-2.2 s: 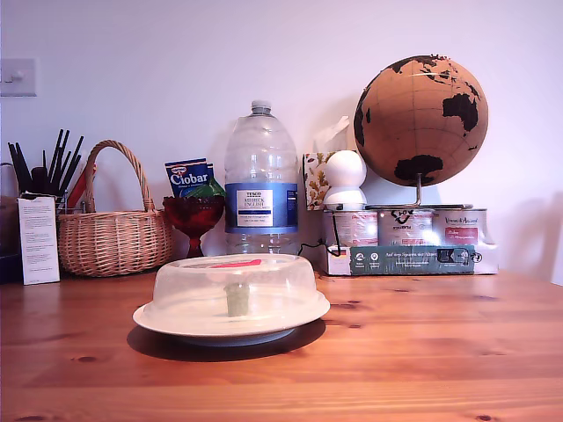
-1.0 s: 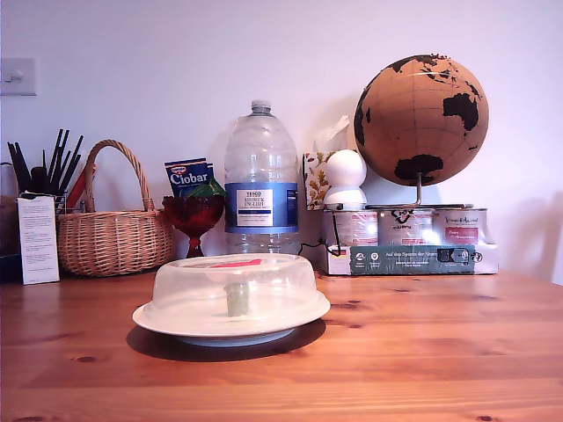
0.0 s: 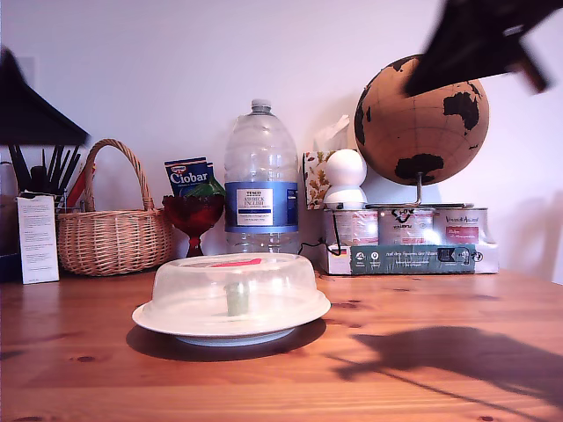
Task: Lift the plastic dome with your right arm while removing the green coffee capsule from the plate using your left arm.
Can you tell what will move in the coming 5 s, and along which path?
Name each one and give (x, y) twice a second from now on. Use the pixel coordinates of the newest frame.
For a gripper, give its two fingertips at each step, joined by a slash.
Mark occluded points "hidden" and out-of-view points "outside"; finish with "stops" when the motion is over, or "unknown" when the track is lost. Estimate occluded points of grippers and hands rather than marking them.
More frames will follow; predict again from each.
left gripper: (87, 141)/(87, 137) (142, 185)/(142, 182) (196, 235)/(196, 231) (195, 253)/(195, 250) (193, 260)/(193, 256) (194, 262)/(194, 258) stops
right gripper: (404, 90)/(408, 95) (340, 109)/(344, 114) (273, 138)/(278, 143) (261, 178)/(266, 184) (258, 190)/(264, 196) (258, 215)/(275, 226) (248, 239)/(271, 253) (237, 242)/(260, 257) (234, 246)/(257, 260) (237, 249)/(261, 260) (238, 250)/(262, 260)

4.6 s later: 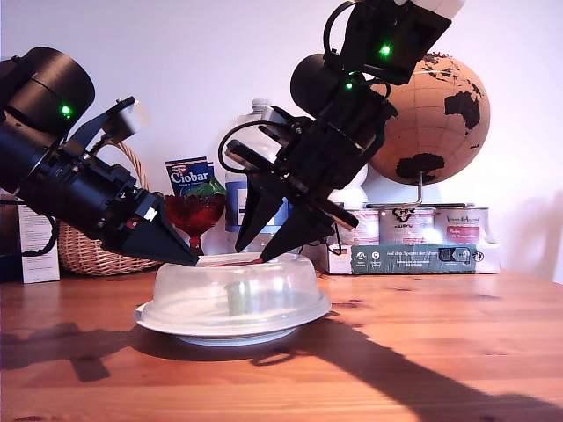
clear plastic dome with red handle: (234, 292) (234, 292) (236, 292) (235, 291) (235, 291) (235, 291) (234, 291) (232, 290) (235, 288) (238, 283) (241, 247)
left gripper: (197, 262)/(197, 258) (197, 262)/(197, 258) (198, 262)/(198, 258) (197, 262)/(197, 258) (197, 262)/(197, 258) (197, 262)/(197, 258) (197, 262)/(197, 258) (198, 257)/(198, 254) (182, 224)/(182, 220) (157, 200)/(157, 196) (145, 239)/(145, 235)
right gripper: (238, 250)/(262, 260) (238, 250)/(262, 260) (238, 247)/(263, 260) (217, 225)/(244, 239) (220, 233)/(243, 246) (222, 242)/(242, 252) (223, 247)/(236, 255) (222, 248)/(233, 255) (225, 247)/(236, 253) (229, 239)/(240, 245) (235, 205)/(245, 209)

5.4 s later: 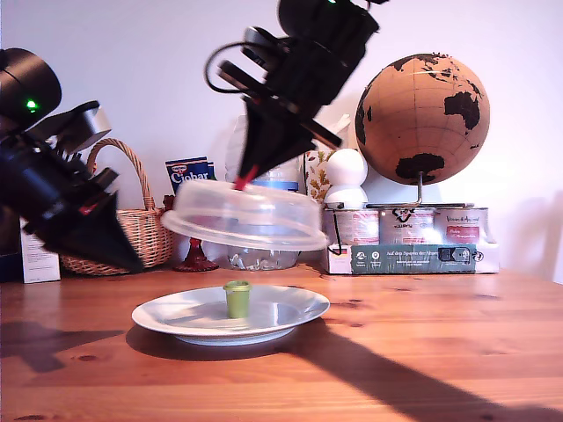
clear plastic dome with red handle: (245, 216) (289, 218) (332, 220) (341, 221) (341, 221) (341, 221) (341, 221) (341, 221) (338, 222) (314, 223) (294, 223)
green coffee capsule: (238, 299) (238, 299) (238, 299) (238, 299) (238, 299) (239, 298) (213, 287) (170, 271) (120, 279) (105, 290) (101, 296)
left gripper: (142, 269)/(142, 266) (184, 290)/(179, 280) (226, 311)/(216, 294) (242, 303)/(233, 289) (255, 304)/(243, 291) (258, 305)/(250, 297) (230, 293)/(225, 288) (184, 275)/(181, 271) (136, 284)/(134, 280) (123, 296)/(123, 292) (120, 301)/(121, 296)
right gripper: (239, 177)/(250, 180) (279, 181)/(290, 184) (319, 185)/(330, 188) (328, 186)/(338, 189) (328, 186)/(339, 189) (328, 186)/(339, 189) (328, 186)/(339, 189) (328, 186)/(339, 189) (325, 186)/(336, 190) (303, 185)/(314, 189) (284, 185)/(295, 188)

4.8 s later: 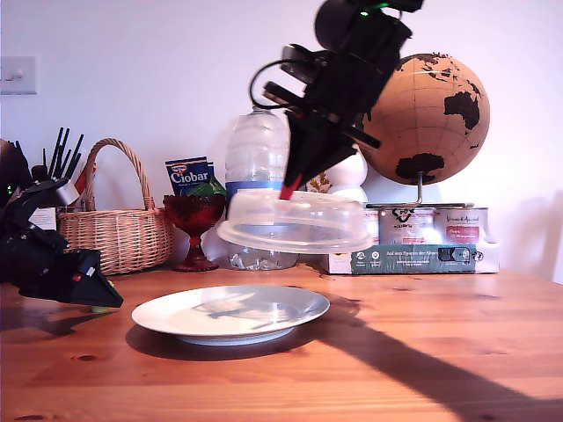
clear plastic dome with red handle: (295, 223) (294, 223) (287, 223) (258, 224) (231, 227) (232, 250) (222, 273) (227, 285) (231, 290) (237, 288) (237, 288)
left gripper: (121, 303)/(121, 299) (120, 295)/(121, 289) (118, 242)/(119, 239) (116, 218)/(117, 215) (114, 196)/(115, 193) (116, 193)/(117, 191) (116, 193)/(117, 191) (116, 193)/(117, 191) (117, 193)/(118, 190) (118, 193)/(119, 190) (121, 187)/(122, 185)
right gripper: (285, 185)/(296, 188) (283, 185)/(293, 189) (275, 184)/(286, 189) (247, 183)/(259, 188) (222, 183)/(234, 188) (222, 207)/(234, 212) (211, 225)/(224, 230) (213, 240)/(226, 244) (216, 248)/(229, 252) (220, 245)/(237, 247) (216, 229)/(240, 225)

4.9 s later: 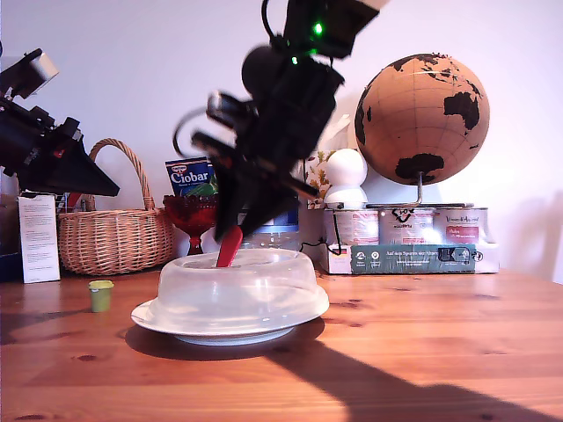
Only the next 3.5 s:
left gripper: (118, 193)/(119, 190) (128, 174)/(129, 172) (139, 156)/(139, 154) (119, 153)/(119, 150) (157, 154)/(157, 150) (122, 68)/(122, 65) outside (89, 48)/(91, 44)
right gripper: (217, 239)/(244, 234) (213, 202)/(230, 201) (209, 164)/(216, 169) (252, 189)/(257, 193) (295, 105)/(298, 109) (334, 34)/(338, 39) outside outside

